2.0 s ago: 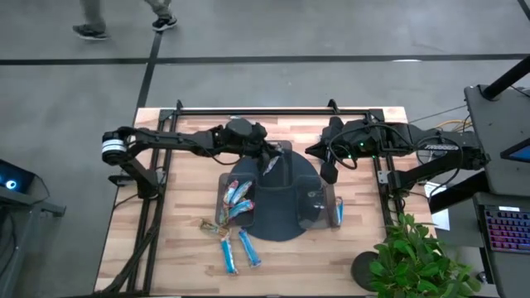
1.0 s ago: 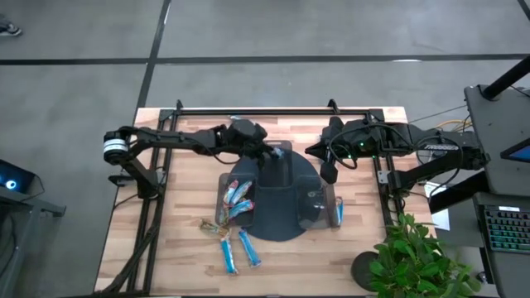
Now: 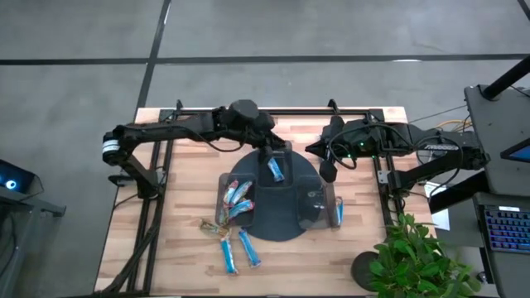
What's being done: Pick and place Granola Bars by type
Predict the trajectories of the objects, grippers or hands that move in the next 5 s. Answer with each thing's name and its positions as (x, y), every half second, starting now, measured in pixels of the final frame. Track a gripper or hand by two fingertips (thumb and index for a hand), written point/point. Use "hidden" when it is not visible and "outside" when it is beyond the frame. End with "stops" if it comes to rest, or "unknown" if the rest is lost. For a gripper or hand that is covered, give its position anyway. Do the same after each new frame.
robot's left gripper: (284, 143)/(285, 144) (265, 137)/(265, 137) (247, 134)/(247, 134) stops
robot's right gripper: (306, 149)/(306, 149) (311, 144)/(311, 144) (322, 136)/(323, 136) (330, 140)/(338, 134) (333, 141)/(345, 136) (328, 146)/(338, 142) (329, 147)/(340, 143) (330, 153)/(340, 149) (328, 154)/(338, 150) (321, 157)/(331, 154) (321, 155)/(324, 154)

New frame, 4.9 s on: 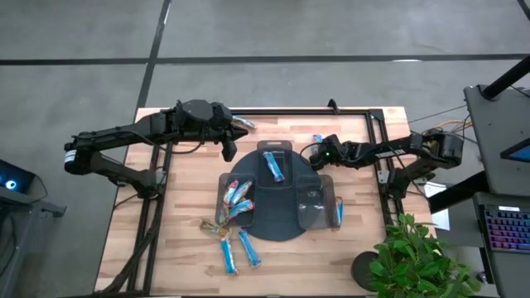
blue granola bar: (318, 148) (307, 145) (297, 143) (289, 146) (282, 154) (276, 162) (273, 165) stops
robot's left gripper: (247, 131)/(247, 131) (247, 131)/(247, 131) (247, 131)/(247, 131) (247, 131)/(247, 131) (247, 132)/(247, 132) (245, 153)/(245, 155) (246, 179)/(243, 190) (245, 210)/(243, 216) (246, 233)/(246, 233) (249, 246)/(249, 246) (249, 260)/(249, 260)
robot's right gripper: (320, 155)/(325, 153) (322, 151)/(323, 150) (303, 147)/(303, 147) (280, 157)/(280, 156) (275, 168)/(278, 164) (280, 167)/(285, 160) (285, 163)/(290, 154) (303, 161)/(304, 155) (318, 168)/(318, 168) (313, 172)/(313, 172) (313, 170)/(313, 170)

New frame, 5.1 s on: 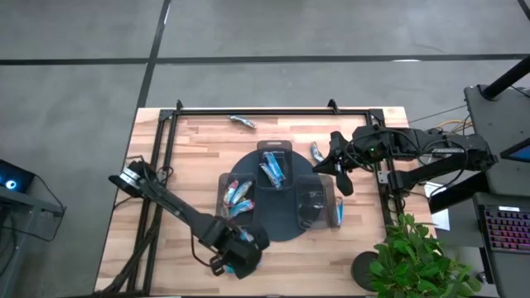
blue granola bar: (249, 248) hidden hidden hidden hidden hidden (280, 186) (282, 161) (281, 161) (277, 162) (276, 163)
robot's left gripper: (249, 261)/(249, 261) (252, 249)/(245, 255) (255, 245)/(245, 251) (254, 244)/(244, 250) (249, 243)/(247, 244) (253, 242)/(252, 243) (273, 205)/(272, 206) (276, 159)/(276, 160) (272, 159)/(272, 160) (270, 154)/(270, 161) (264, 166)/(264, 167)
robot's right gripper: (313, 171)/(313, 171) (313, 171)/(313, 171) (313, 171)/(313, 171) (312, 169)/(312, 169) (312, 168)/(312, 167) (312, 168)/(312, 167) (313, 168)/(313, 168) (318, 167)/(318, 167) (323, 162)/(323, 162) stops

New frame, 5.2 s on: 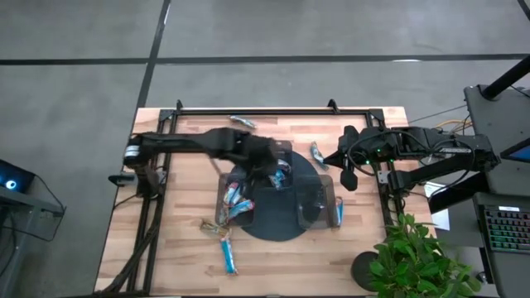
robot's left gripper: (265, 175)/(265, 175) (256, 174)/(256, 174) (249, 163)/(249, 163) (241, 156)/(241, 156) (237, 157)/(237, 157) stops
robot's right gripper: (323, 162)/(323, 162) (323, 162)/(323, 162) (323, 159)/(323, 159) (324, 143)/(324, 143) (318, 145)/(320, 143) (310, 149)/(320, 145) (311, 151)/(322, 146) (309, 152)/(318, 147) (310, 158)/(319, 154) (313, 155)/(314, 154) (313, 145)/(314, 144)

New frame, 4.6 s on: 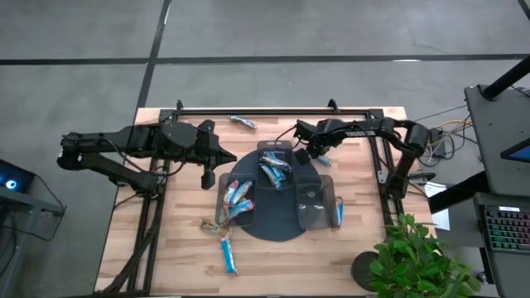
blue and silver granola bar: (320, 156) (319, 149) (317, 165) (315, 181) (313, 197) stops
robot's left gripper: (236, 157)/(236, 157) (236, 157)/(236, 157) (236, 157)/(236, 157) (236, 157)/(236, 157) (236, 157)/(236, 157) (235, 156)/(235, 156) (232, 133)/(232, 133) (220, 109)/(220, 109) (223, 115)/(224, 121) (234, 110)/(234, 122) (245, 111)/(244, 122)
robot's right gripper: (313, 154)/(314, 153) (312, 147)/(312, 147) (311, 179)/(311, 178) (309, 195)/(310, 193) (308, 197)/(313, 189) (316, 189)/(318, 185) (323, 174)/(323, 174) (320, 176)/(320, 176) stops

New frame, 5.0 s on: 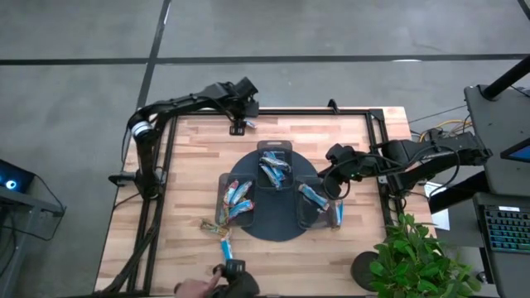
blue and silver granola bar: (243, 122) (243, 122) (243, 122) (243, 122) (241, 115) (254, 118) (275, 132) (291, 148) (309, 159) (317, 177) (317, 186)
human hand: (220, 289)/(219, 271) (223, 281)/(223, 265) (224, 276)/(224, 262) (219, 272)/(220, 262) (216, 276)/(217, 267) outside outside outside outside outside outside
robot's left gripper: (245, 111)/(244, 122) (246, 114)/(245, 125) (248, 116)/(247, 126) (244, 119)/(243, 127) (241, 122)/(241, 123) (262, 113)/(262, 114) (278, 140)/(278, 141) (294, 151)/(294, 152) (314, 159)/(314, 161) (323, 184)/(323, 186) (316, 191)/(316, 192)
robot's right gripper: (318, 175)/(318, 175) (318, 176)/(318, 176) (318, 176)/(318, 176) (319, 176)/(319, 176) (319, 177)/(319, 177) (318, 176)/(318, 176) (323, 169)/(323, 169) (340, 153)/(340, 153) (345, 150)/(345, 150) stops

